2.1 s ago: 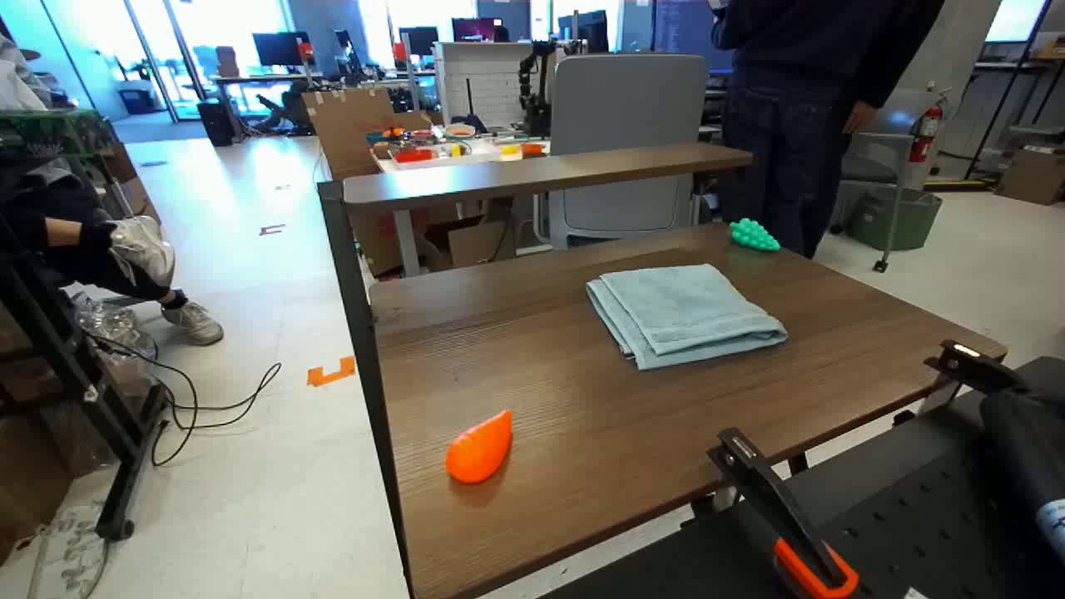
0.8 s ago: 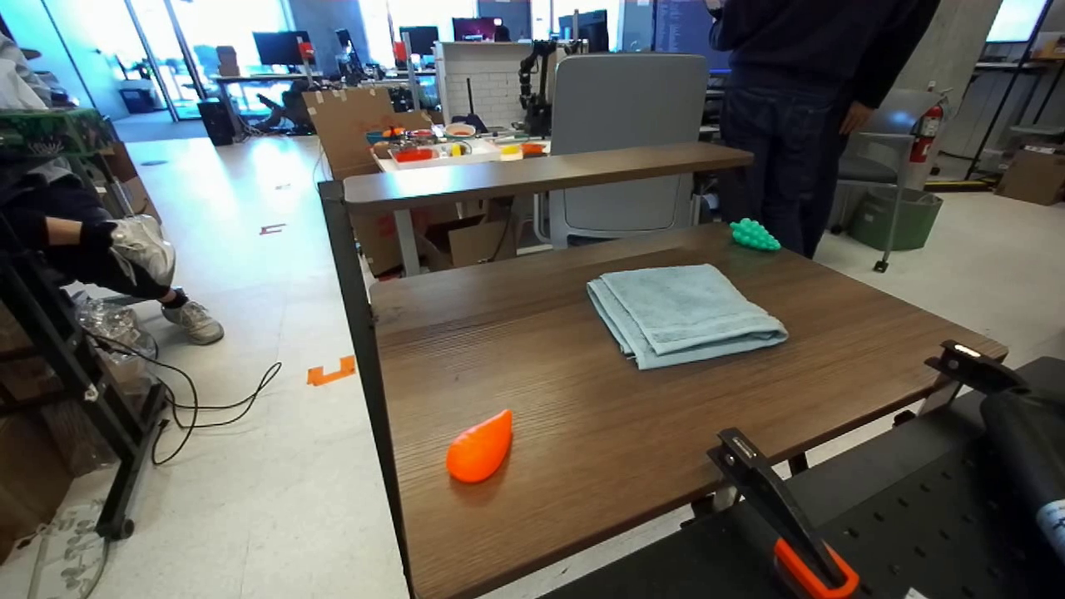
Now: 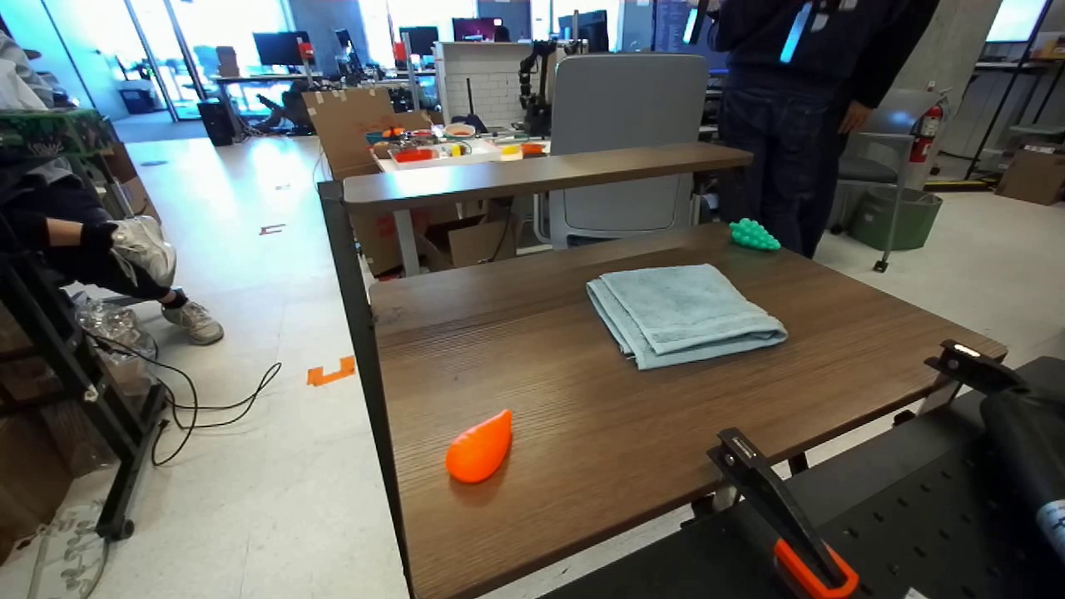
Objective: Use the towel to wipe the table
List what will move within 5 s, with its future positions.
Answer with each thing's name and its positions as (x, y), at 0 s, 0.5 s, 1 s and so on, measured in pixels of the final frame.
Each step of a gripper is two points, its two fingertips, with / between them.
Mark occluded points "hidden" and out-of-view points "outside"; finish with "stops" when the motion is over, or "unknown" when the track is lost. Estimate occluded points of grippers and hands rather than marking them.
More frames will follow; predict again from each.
light blue folded towel: (681, 313) (681, 313) (681, 313) (680, 313) (676, 311) (675, 305) (668, 285) (611, 283) (544, 305) (498, 326) (473, 321)
gripper: (787, 65)/(696, 51) (778, 199)/(692, 195) (778, 204)/(692, 199) (745, 257)/(666, 253) (715, 320)/(645, 313) (713, 318)/(645, 310) (708, 305)/(647, 293) (653, 298)/(596, 285) (572, 313)/(507, 301) (557, 324)/(488, 314) (518, 323)/(448, 311)

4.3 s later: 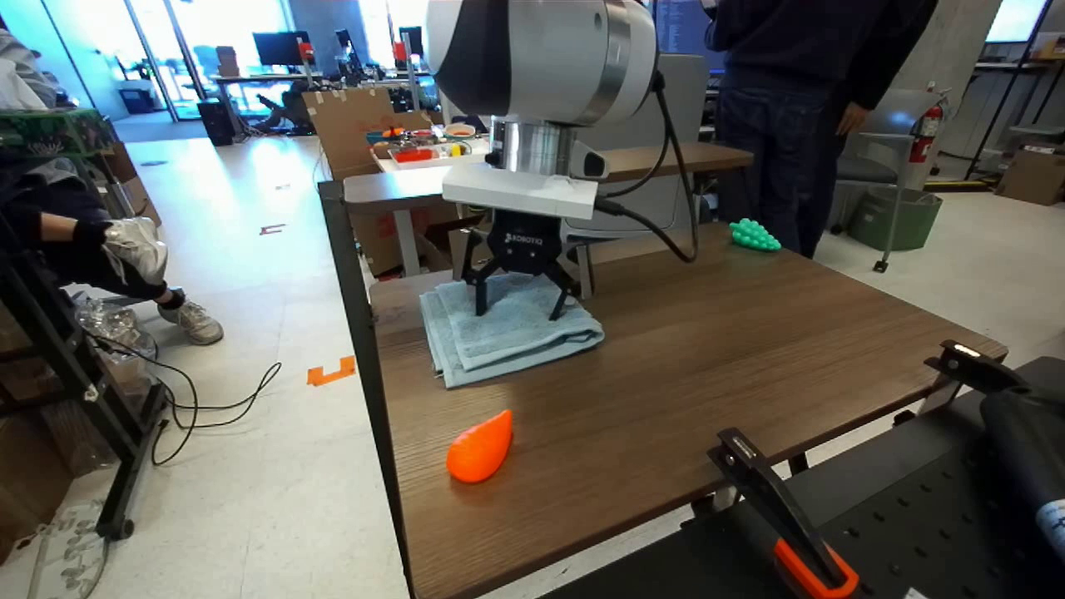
light blue folded towel: (506, 328) (481, 322) (457, 317) (454, 308) (529, 303) (571, 341) (592, 344) (657, 339) (725, 334) (759, 334) (758, 320)
gripper: (555, 325)/(485, 315) (545, 320)/(476, 310) (463, 340)/(390, 327) (500, 307)/(437, 293) (567, 308)/(505, 300) (618, 337)/(544, 338) (625, 341)/(551, 344) (697, 339)/(622, 346) (787, 338)/(708, 346) (810, 339)/(728, 346) (796, 331)/(718, 331)

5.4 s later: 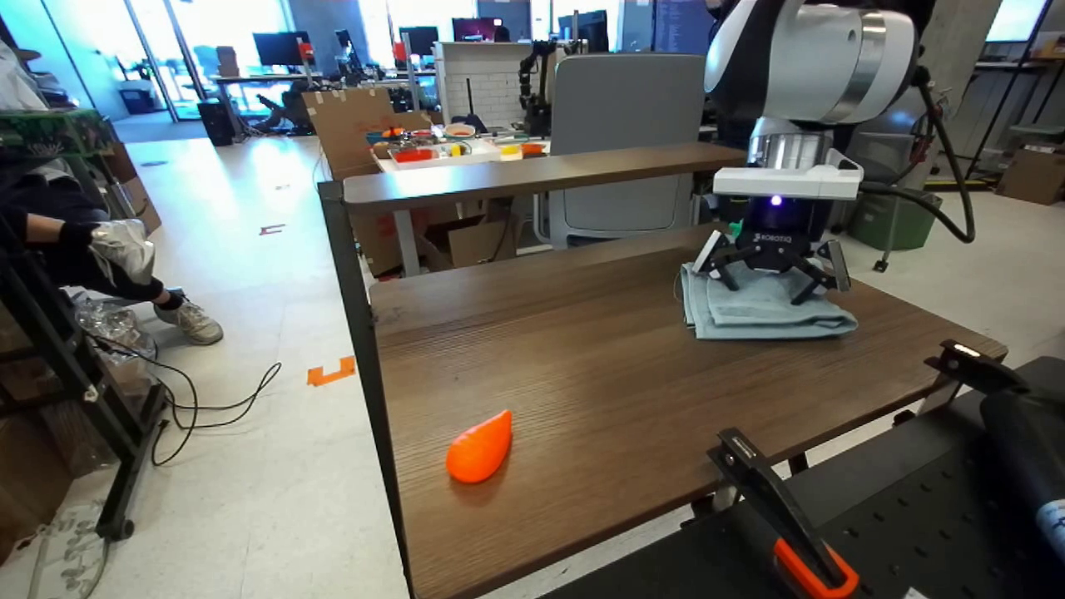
light blue folded towel: (764, 301) (708, 284) (617, 301) (569, 313) (665, 303) (799, 313) (825, 333) (702, 344) (601, 336) (611, 317) (720, 309)
gripper: (800, 324)/(727, 313) (743, 309)/(681, 294) (654, 316)/(591, 307) (594, 321)/(530, 319) (702, 302)/(637, 311) (848, 295)/(774, 320) (862, 315)/(789, 344) (738, 330)/(662, 342) (633, 324)/(559, 325) (647, 322)/(578, 324) (753, 313)/(683, 318)

